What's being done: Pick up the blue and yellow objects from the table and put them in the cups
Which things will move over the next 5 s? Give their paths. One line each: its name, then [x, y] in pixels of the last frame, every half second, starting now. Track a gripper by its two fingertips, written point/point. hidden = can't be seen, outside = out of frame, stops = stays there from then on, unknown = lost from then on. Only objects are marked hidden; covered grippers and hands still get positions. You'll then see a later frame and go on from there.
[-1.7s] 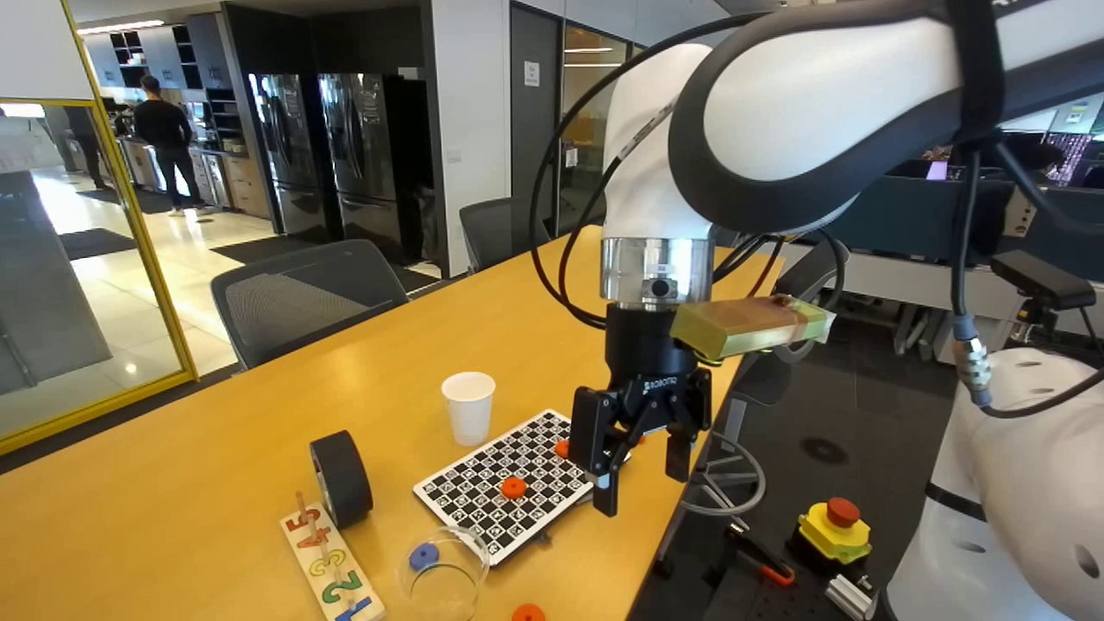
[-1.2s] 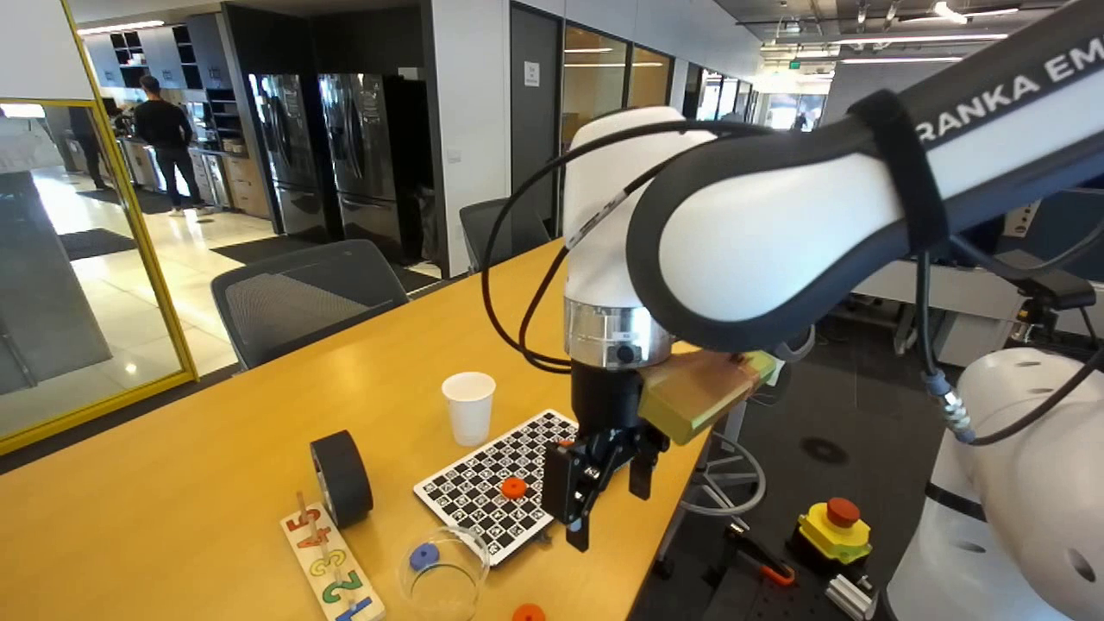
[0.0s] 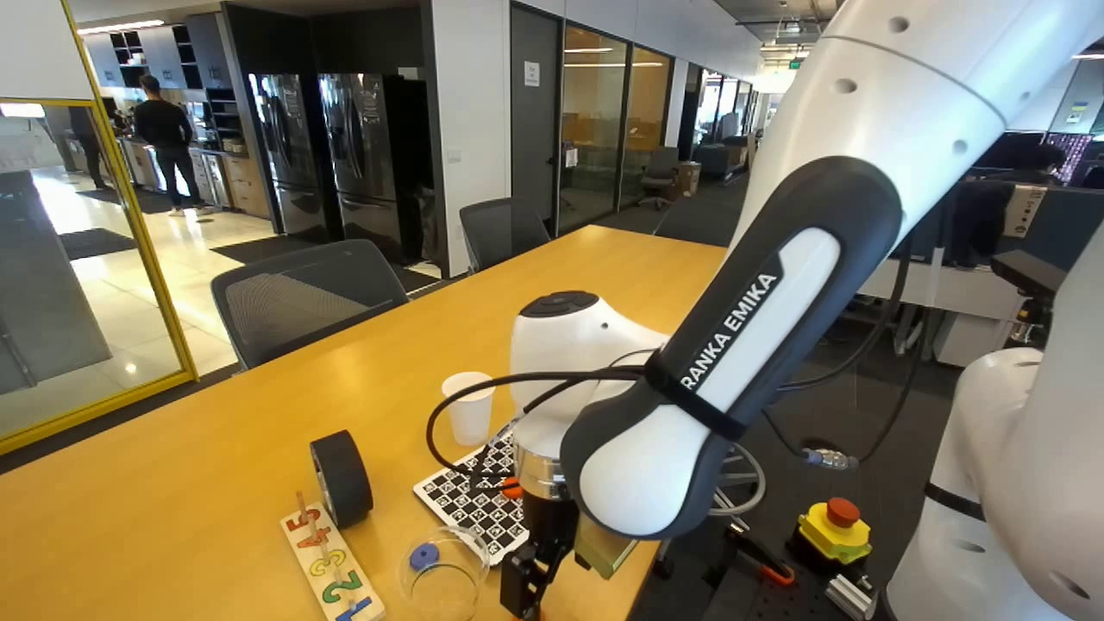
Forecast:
orange ring: [528, 616] [528, 616] [528, 616] [528, 616] hidden hidden hidden [536, 574] [519, 549] [489, 534] [466, 536]
gripper: [580, 565]/[533, 619] [574, 583]/outside [568, 583]/outside [562, 581]/outside [558, 588]/outside [544, 603]/outside [550, 595]/[529, 619] [546, 563]/[523, 588] [528, 536]/[504, 562] [496, 518]/[470, 545] [476, 520]/[450, 547]

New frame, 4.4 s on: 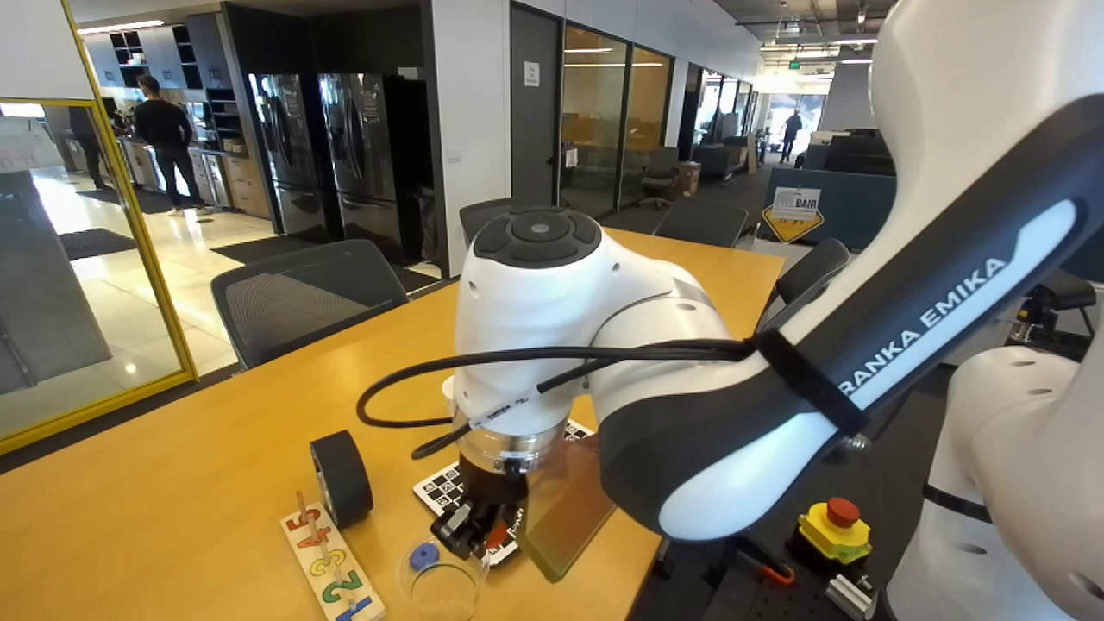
orange ring: [493, 535] [469, 530] [455, 574] [444, 618] stops
gripper: [502, 521]/[476, 548] [479, 516]/[452, 543] [470, 538]/[444, 565] [470, 538]/[429, 581] [465, 499]/[404, 553] [449, 472]/[389, 516] [451, 500]/[394, 543] [452, 523]/[397, 568] [446, 533]/[390, 577] stops

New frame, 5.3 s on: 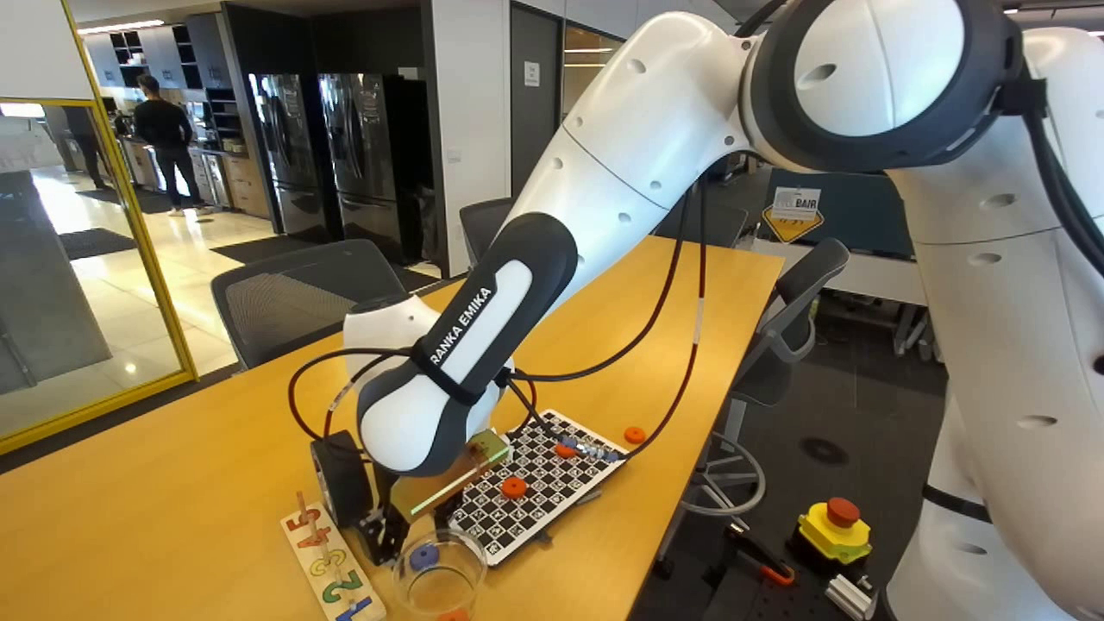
blue ring: [424, 557] [416, 536] [408, 515] [420, 427] [444, 383] [453, 378] hidden hidden hidden hidden hidden
gripper: [442, 539]/[399, 572] [433, 544]/[408, 563] [421, 513]/[395, 530] [430, 420]/[405, 431] [457, 375]/[434, 383] [465, 373]/[443, 381] [474, 374]/[447, 383] [491, 367]/[445, 382] [520, 414]/[471, 431] [539, 457]/[490, 479] [541, 479]/[493, 503]

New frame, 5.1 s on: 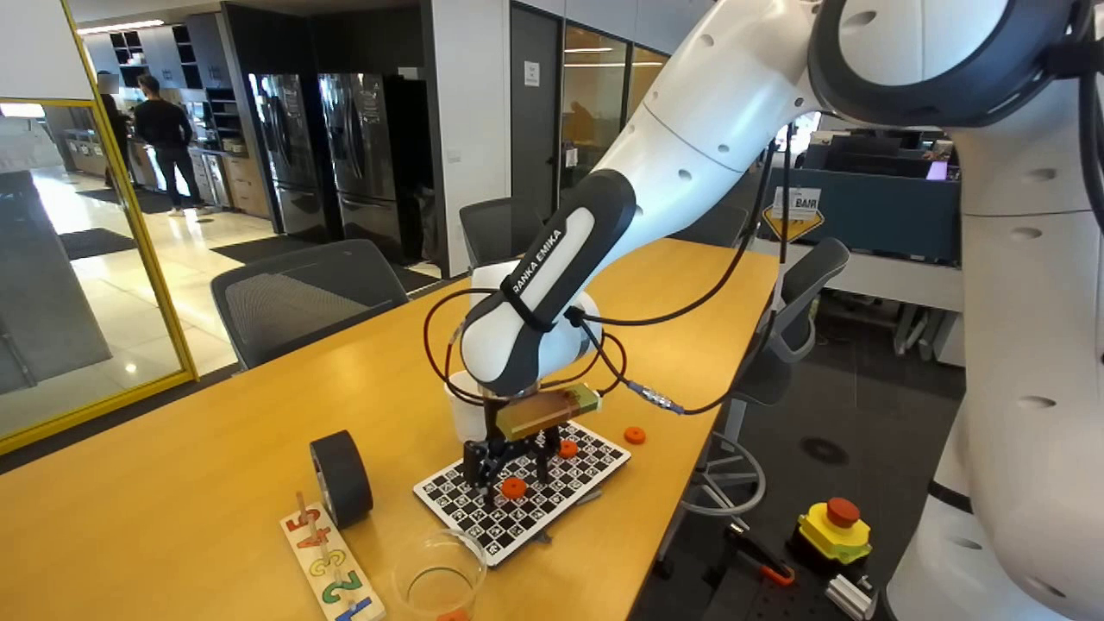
orange ring: [512, 488] [512, 488] [512, 488] [513, 488] [514, 484] [501, 492] [480, 508] [459, 523] [454, 552] [454, 569] [453, 589]
gripper: [541, 481]/[493, 504] [539, 475]/[493, 499] [541, 472]/[495, 498] [536, 479]/[501, 499] [528, 483]/[507, 495] [519, 471]/[498, 483] [491, 481]/[469, 496] [471, 513]/[445, 535] [465, 554]/[438, 583] [466, 558]/[439, 588] [476, 520]/[417, 577]

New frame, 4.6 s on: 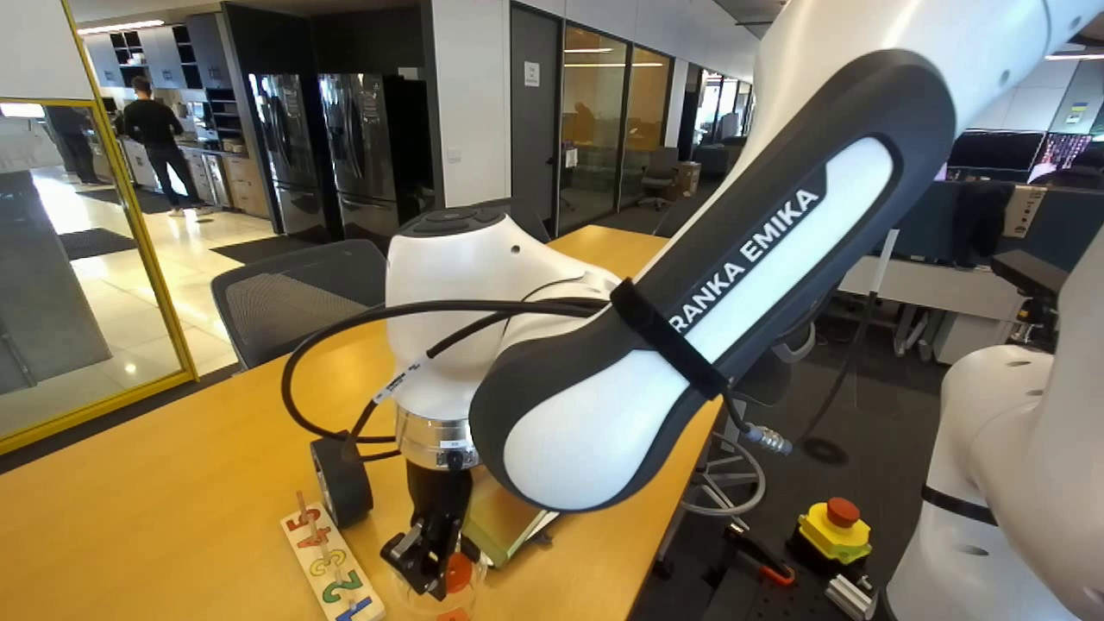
orange ring: [454, 573] [453, 593] [452, 611] stops
gripper: [467, 556]/[437, 589] [476, 508]/[415, 564] [505, 435]/[449, 466] [552, 412]/[506, 434] [580, 419]/[540, 444] [583, 428]/[545, 453] stops

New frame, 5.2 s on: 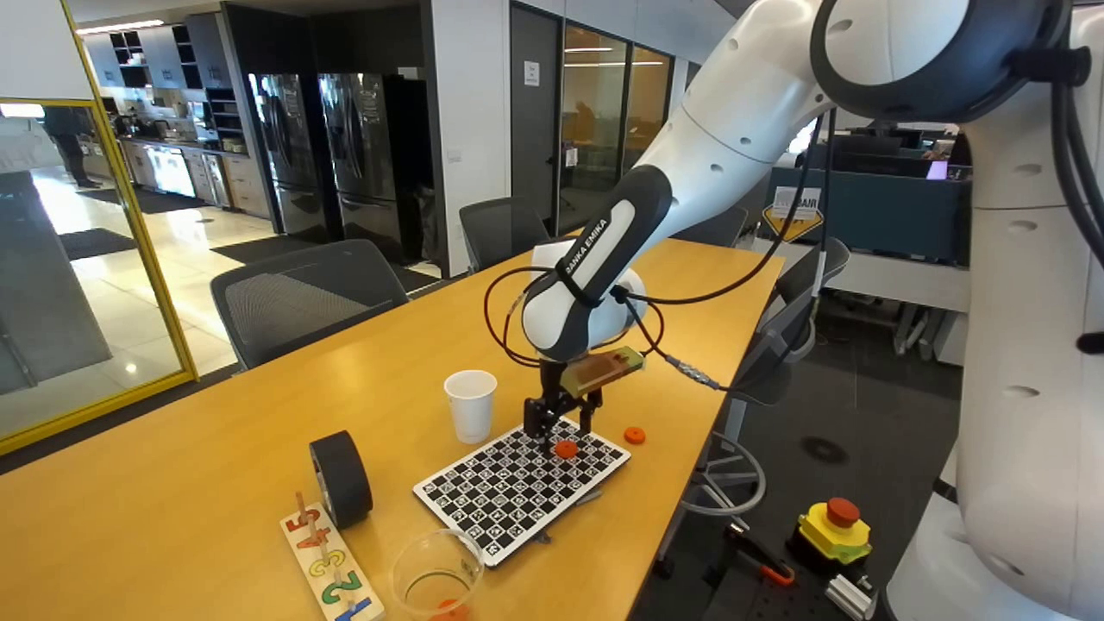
orange ring: [566, 448] [567, 448] [549, 449] [529, 450] [467, 492] [438, 538] [441, 551] [444, 566] [445, 584] [446, 601] [447, 607]
gripper: [584, 432]/[547, 452] [577, 445]/[559, 455] [572, 445]/[555, 455] [540, 444]/[522, 457] [476, 481]/[455, 500] [446, 525]/[423, 552] [449, 538]/[426, 567] [461, 528]/[420, 579] [476, 499]/[425, 555] [521, 445]/[473, 478] [578, 412]/[532, 430]

